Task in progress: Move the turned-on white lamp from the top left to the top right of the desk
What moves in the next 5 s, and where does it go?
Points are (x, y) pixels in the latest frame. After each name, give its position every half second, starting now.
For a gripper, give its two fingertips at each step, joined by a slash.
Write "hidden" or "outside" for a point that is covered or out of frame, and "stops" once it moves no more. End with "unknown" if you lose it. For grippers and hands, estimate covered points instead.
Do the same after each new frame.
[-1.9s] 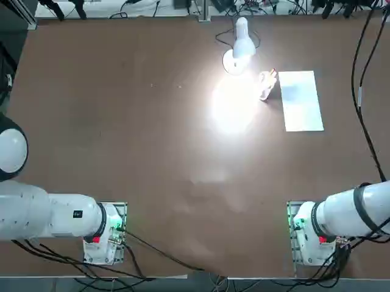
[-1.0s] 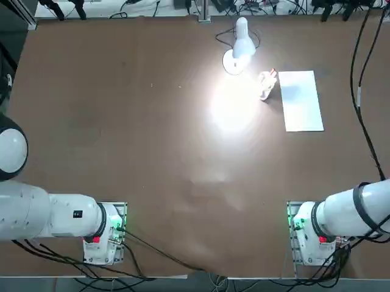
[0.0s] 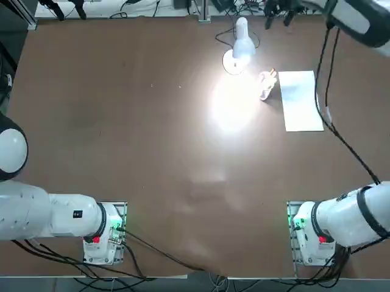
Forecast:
white desk lamp: (239, 47) (239, 47) (239, 47) (239, 47) (239, 47) (239, 47) (239, 47) (239, 47) (240, 46) (253, 31) (282, 17)
right gripper: (267, 29)/(286, 26) (247, 33)/(264, 32) (236, 39)/(255, 39) (233, 41)/(253, 42) (233, 40)/(252, 42) (233, 38)/(252, 39) (235, 35)/(252, 37) (236, 35)/(250, 36) (238, 32)/(251, 33) (255, 11)/(268, 13) (263, 1)/(277, 3)

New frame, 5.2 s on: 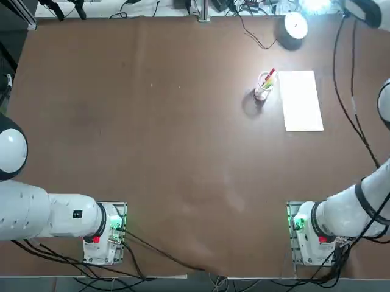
white desk lamp: (305, 11) (343, 29) (346, 40) (345, 41) (341, 38) (338, 41) (336, 43) stops
right gripper: outside (353, 4)/(365, 9) (353, 14)/(366, 19) (352, 15)/(364, 20) (346, 13)/(358, 18) (343, 19)/(356, 23) (340, 24)/(353, 28) (339, 25)/(353, 30) (336, 25)/(355, 31) (335, 24)/(355, 31) (338, 18)/(358, 25)

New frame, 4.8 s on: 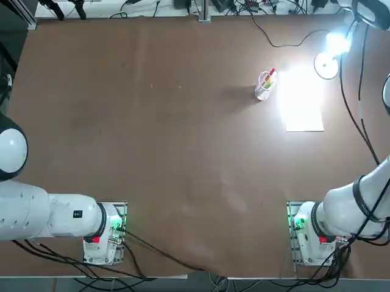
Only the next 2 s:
right gripper: (335, 24)/(355, 31) (341, 12)/(360, 19) (353, 2)/(372, 7) outside outside

